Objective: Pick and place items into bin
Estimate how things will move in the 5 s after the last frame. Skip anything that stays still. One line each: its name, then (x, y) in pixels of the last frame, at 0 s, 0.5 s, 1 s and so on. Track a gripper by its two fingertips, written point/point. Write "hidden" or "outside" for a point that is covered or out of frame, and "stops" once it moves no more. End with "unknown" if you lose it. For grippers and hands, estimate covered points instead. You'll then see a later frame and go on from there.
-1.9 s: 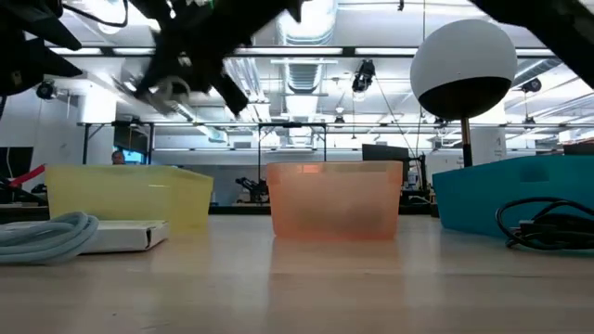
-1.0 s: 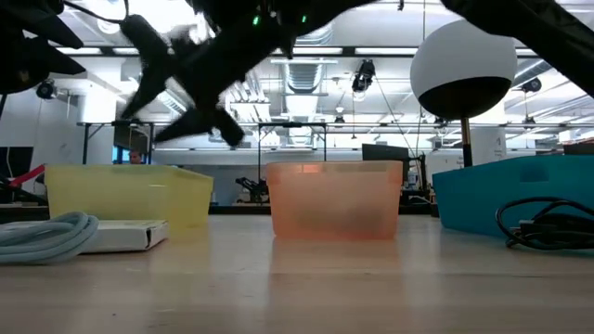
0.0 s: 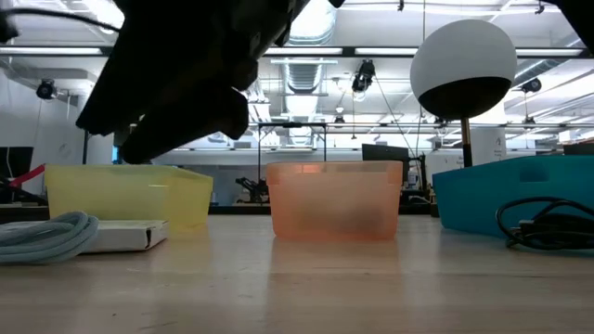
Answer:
grey bundled cable: (39, 239) (39, 239) (39, 239) (32, 233) (22, 226) (46, 178) (79, 119) (106, 74) (112, 84) (119, 93) hidden
robot's left gripper: outside outside outside outside outside (2, 140)/outside (90, 86)/(91, 84) (109, 67)/(110, 66) (111, 65)/(111, 63) (124, 92)/(125, 91) (142, 142)/(146, 138)
robot's right gripper: (82, 134)/(115, 161) (66, 182)/(112, 202) (57, 158)/(106, 176) (53, 153)/(104, 172) (49, 149)/(103, 171) (90, 72)/(134, 101) (196, 82)/(227, 94) (190, 73)/(225, 89) (187, 68)/(223, 86) (186, 68)/(223, 87) (186, 60)/(227, 84)

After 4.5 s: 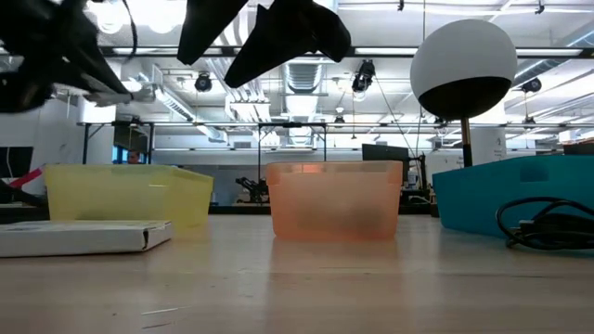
robot's left gripper: (124, 92)/(125, 91) (142, 142)/(146, 138) (140, 149)/(159, 126) (176, 27)/outside (35, 100)/(15, 70) outside outside outside outside (16, 177)/(16, 177) (18, 177)/(18, 177)
robot's right gripper: (186, 68)/(223, 87) (186, 60)/(227, 84) (188, 61)/(228, 84) (190, 67)/(228, 88) (192, 106)/(226, 123) (172, 133)/(210, 152) (168, 177)/(210, 198) (159, 152)/(189, 169) (359, 133)/(368, 125) (321, 164)/(332, 162) (313, 180)/(324, 179)

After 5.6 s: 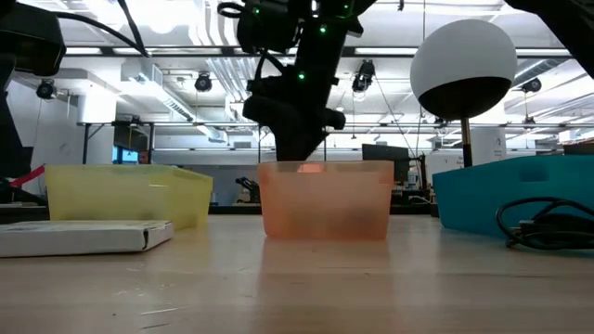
white card reader box: (82, 238) (82, 238) (70, 240) (51, 244) (31, 248) (23, 250) (34, 250) (38, 249) (28, 221) (11, 129) (7, 112)
robot's left gripper: (18, 177)/(18, 176) outside outside outside outside outside outside outside outside outside outside
robot's right gripper: (282, 174)/(289, 172) (239, 99)/(247, 104) (54, 83)/(84, 110) (70, 128)/(97, 145) (79, 167)/(105, 179) (78, 203)/(107, 213) (106, 249)/(130, 255) (88, 263)/(118, 270) (20, 206)/(61, 225) outside outside

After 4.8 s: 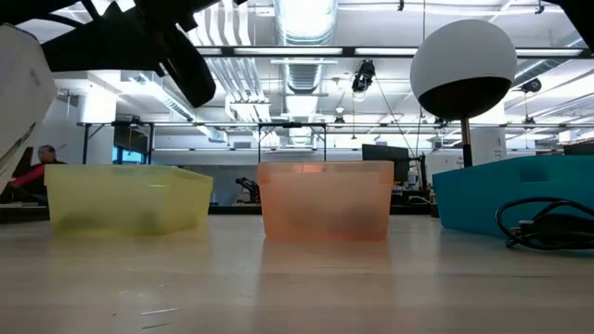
white card reader box: (7, 107) (7, 121) (46, 170) (84, 220) (106, 250) (105, 250) (104, 249) (103, 242) (107, 225) (144, 160) (122, 157)
robot's left gripper: outside outside outside outside outside (3, 219)/(3, 219) outside outside outside (88, 101)/(88, 101) (124, 82)/(124, 82)
robot's right gripper: outside/(8, 69) outside outside (206, 105)/(224, 110) (217, 237)/(238, 234) (223, 206)/(245, 207) (253, 253)/(270, 246) (201, 263)/(218, 255) (206, 267)/(222, 258) (203, 273)/(218, 264) (106, 242)/(133, 240)

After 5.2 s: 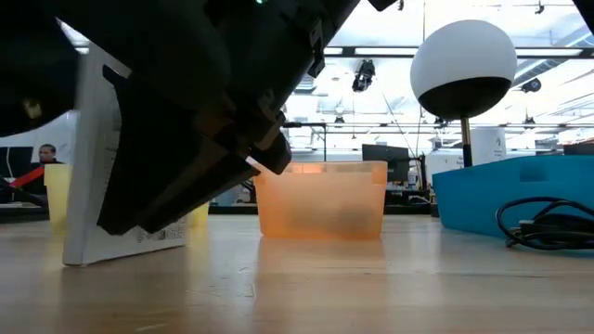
white card reader box: (121, 156) (135, 156) (136, 156) (138, 155) (139, 155) (143, 155) (180, 144) (175, 146) (180, 142) (187, 139) (175, 151)
robot's left gripper: (113, 107)/(113, 107) (109, 110)/(109, 110) (106, 115)/(106, 115) (105, 118)/(105, 118) (106, 117)/(106, 117) (120, 117)/(120, 117) (132, 112)/(132, 112) (140, 106)/(140, 105) (147, 95)/(147, 95) (154, 78)/(154, 78) (151, 80)/(151, 80)
robot's right gripper: (108, 235)/(135, 233) (134, 215)/(158, 215) (146, 164)/(167, 169) (166, 136)/(184, 141) (193, 141)/(203, 140) (181, 136)/(194, 140) (157, 96)/(172, 105) (161, 104)/(176, 112) (168, 99)/(183, 109) (186, 119)/(198, 126) (191, 118)/(202, 125)

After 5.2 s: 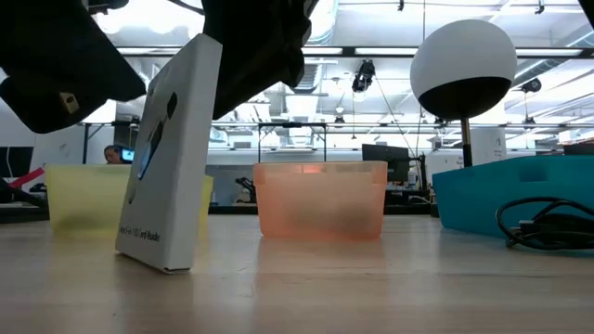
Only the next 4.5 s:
white card reader box: (170, 156) (170, 156) (169, 153) (165, 151) (164, 151) (162, 151) (156, 152) (173, 159) (189, 167) (228, 135)
robot's right gripper: (192, 112)/(203, 119) (212, 110)/(221, 119) (204, 81)/(214, 100) (194, 64)/(205, 89) (186, 48)/(207, 95) (155, 57)/(192, 110) (142, 49)/(192, 106) (131, 47)/(185, 104) (199, 125)/(229, 148) (237, 94)/(240, 99)

